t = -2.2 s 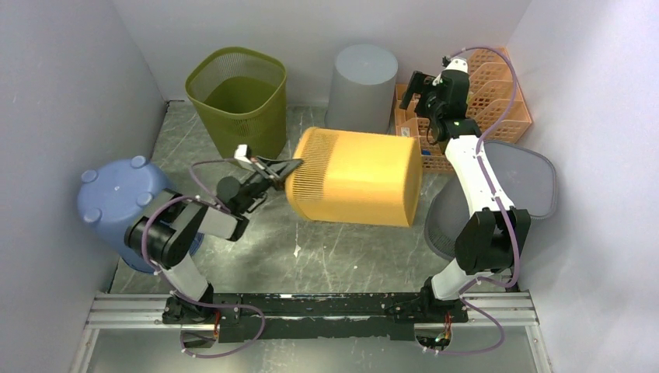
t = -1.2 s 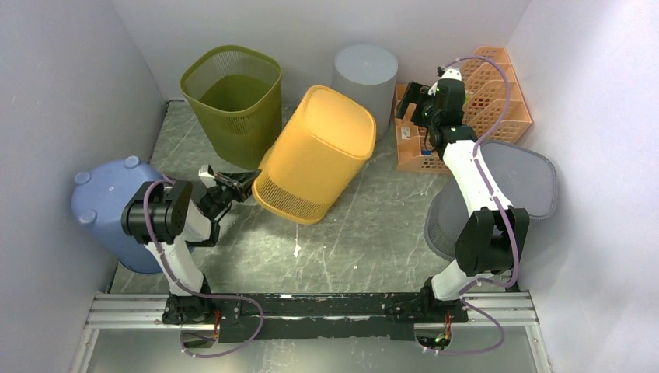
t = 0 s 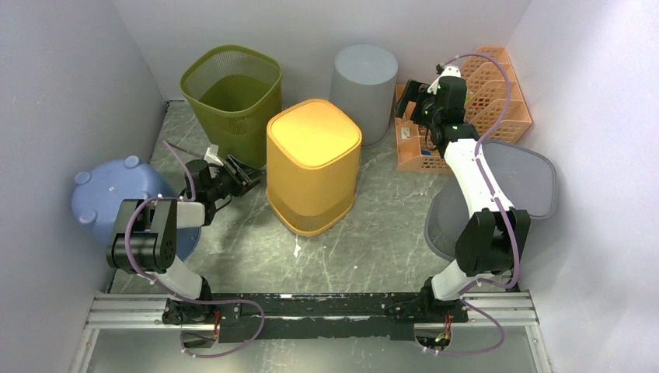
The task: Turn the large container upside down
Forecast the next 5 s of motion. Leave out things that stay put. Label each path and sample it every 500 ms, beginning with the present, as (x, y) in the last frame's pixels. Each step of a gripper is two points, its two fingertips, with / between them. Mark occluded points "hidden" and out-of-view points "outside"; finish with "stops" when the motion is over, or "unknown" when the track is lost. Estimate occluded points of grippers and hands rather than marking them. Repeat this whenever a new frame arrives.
yellow slatted bin: (313, 166) (325, 169) (366, 172) (401, 176) stops
olive green slatted bin: (234, 105) (235, 104) (238, 103) (238, 103) (238, 103) (238, 103) (247, 106) (273, 116) (295, 126) (290, 144) (286, 150)
robot's left gripper: (259, 180)/(265, 172) (266, 175)/(277, 168) (329, 191)/(341, 188) (340, 185)/(355, 186) (314, 113)/(337, 126) (263, 84)/(287, 100) (258, 109)/(277, 122) (268, 115)/(268, 115) (284, 114)/(284, 114) (260, 134)/(260, 134) (247, 145)/(247, 145)
robot's right gripper: (397, 105)/(425, 112) (395, 100)/(423, 106) (395, 88)/(424, 93) (396, 80)/(424, 84) (389, 88)/(416, 93) (389, 88)/(415, 93) (388, 90)/(414, 94) (387, 94)/(413, 99) (387, 98)/(414, 103) stops

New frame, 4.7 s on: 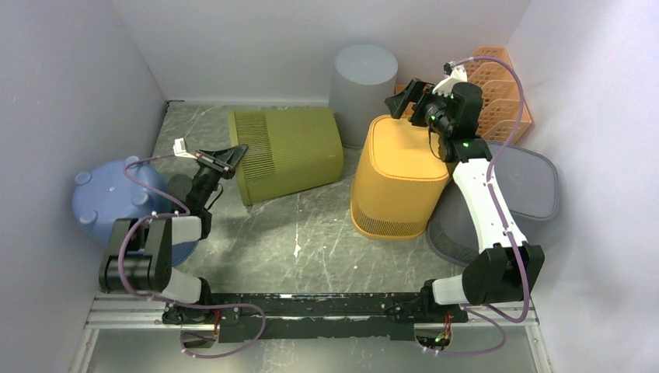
olive green slatted bin: (284, 154) (287, 147) (289, 143) (278, 134) (275, 132) (276, 132) (275, 128) stops
blue footed bucket: (132, 213) (134, 211) (134, 211) (118, 214) (120, 235) (123, 241) stops
robot's left gripper: (247, 145)/(247, 145) (249, 134)/(249, 134) (254, 126)/(254, 126) (228, 131)/(228, 131) (226, 131)/(226, 131) (238, 124)/(238, 124) stops
robot's right gripper: (387, 99)/(413, 105) (385, 100)/(411, 105) (384, 97)/(410, 101) (381, 94)/(407, 98) (381, 93)/(406, 97) (377, 93)/(403, 96) (376, 93)/(402, 96) (320, 109)/(345, 102) (302, 115)/(328, 111) (298, 112)/(327, 110) (301, 117)/(329, 115)

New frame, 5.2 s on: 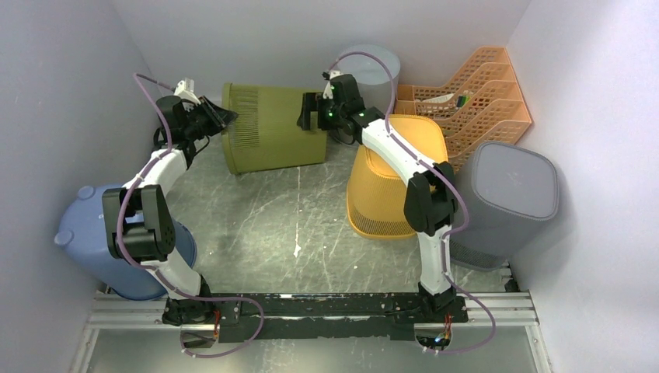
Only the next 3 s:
olive green slatted bin: (274, 127) (271, 127) (274, 123) (292, 117) (295, 131) stops
robot's left gripper: (234, 120)/(238, 118) (230, 121)/(242, 116) (226, 119)/(240, 114) (236, 159)/(250, 153) (236, 178)/(253, 172) (214, 137)/(241, 133) (211, 127)/(238, 126)
robot's right gripper: (298, 123)/(324, 122) (295, 120)/(319, 119) (287, 110)/(312, 107) (244, 96)/(267, 84) (250, 106)/(273, 94) (307, 109)/(335, 103) (324, 113)/(358, 106)

